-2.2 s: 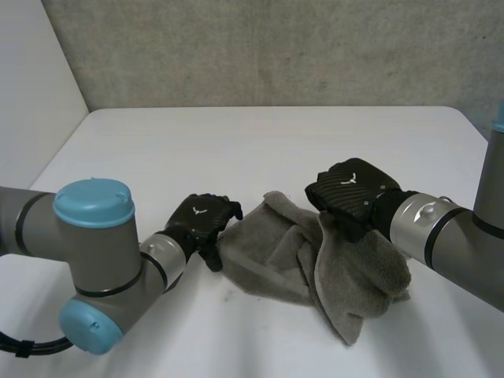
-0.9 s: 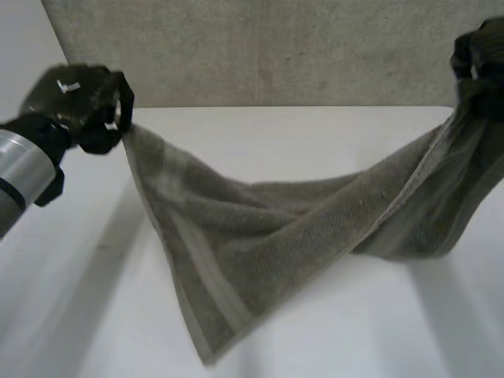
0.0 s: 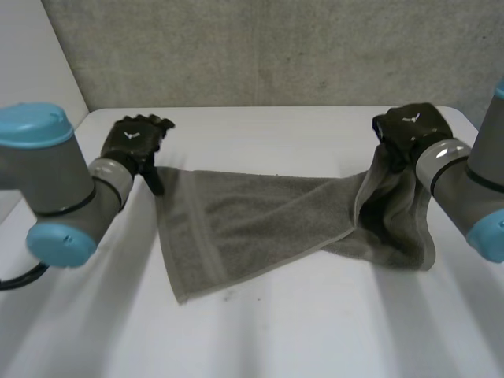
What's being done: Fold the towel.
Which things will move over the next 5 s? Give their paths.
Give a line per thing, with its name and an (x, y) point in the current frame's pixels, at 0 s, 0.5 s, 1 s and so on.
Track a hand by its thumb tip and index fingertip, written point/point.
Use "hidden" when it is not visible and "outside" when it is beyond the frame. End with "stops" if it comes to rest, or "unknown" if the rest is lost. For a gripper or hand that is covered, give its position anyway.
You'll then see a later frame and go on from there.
gray towel: (288, 220) (288, 220) (288, 220) (289, 225) (289, 234) (288, 208) (277, 89) (268, 163) (271, 172) (274, 181) (275, 182)
left robot hand: (160, 192)/(172, 126) (181, 282)/(206, 218) (192, 302)/(213, 261) (172, 270)/(186, 246) (135, 228)/(146, 212) (105, 195)/(113, 185) outside (125, 147)/(133, 142) (122, 168)/(130, 161) (119, 188)/(127, 180) (114, 194)/(123, 186)
right robot hand: (395, 165)/(383, 143) (389, 190)/(375, 168) (388, 198)/(374, 174) (404, 204)/(388, 181) (432, 211)/(412, 191) (454, 217)/(432, 198) outside (381, 179)/(365, 152) (396, 206)/(381, 179) (410, 233)/(397, 205) (428, 217)/(415, 194)

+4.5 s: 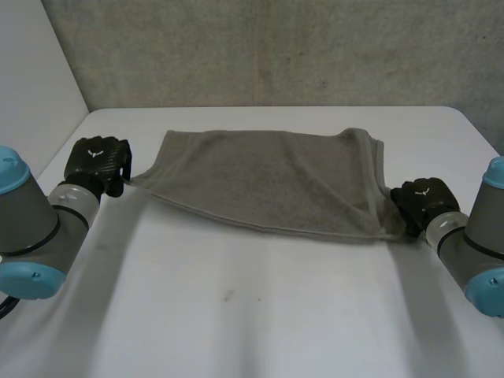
gray towel: (274, 181) (275, 182) (275, 182) (276, 183) (295, 224) (295, 218) (289, 218) (289, 218) (304, 219) (323, 221) (311, 224)
left robot hand: (119, 188)/(127, 180) (114, 194)/(123, 186) (110, 199)/(119, 192) (106, 205)/(115, 198) (109, 213)/(118, 206) (151, 180)/(159, 169) (161, 195)/(176, 142) (155, 227)/(172, 165) (155, 237)/(173, 170) stops
right robot hand: (410, 233)/(397, 205) (428, 217)/(415, 194) (445, 201)/(434, 183) (463, 185)/(452, 172) (479, 189)/(464, 179) (423, 175)/(413, 161) (411, 176)/(396, 122) (424, 227)/(404, 176) (462, 245)/(447, 212) (474, 236)/(457, 208) (412, 234)/(388, 198)

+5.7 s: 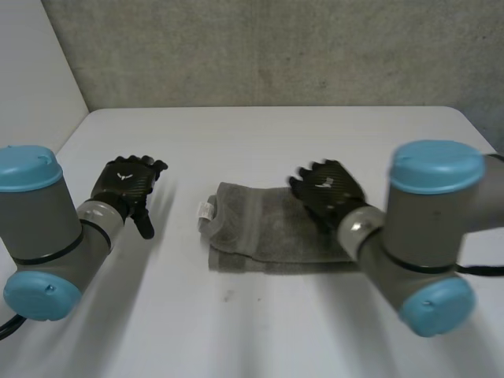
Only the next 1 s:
right robot hand: (325, 232)/(291, 183) (262, 243)/(234, 211) (211, 252)/(187, 233)

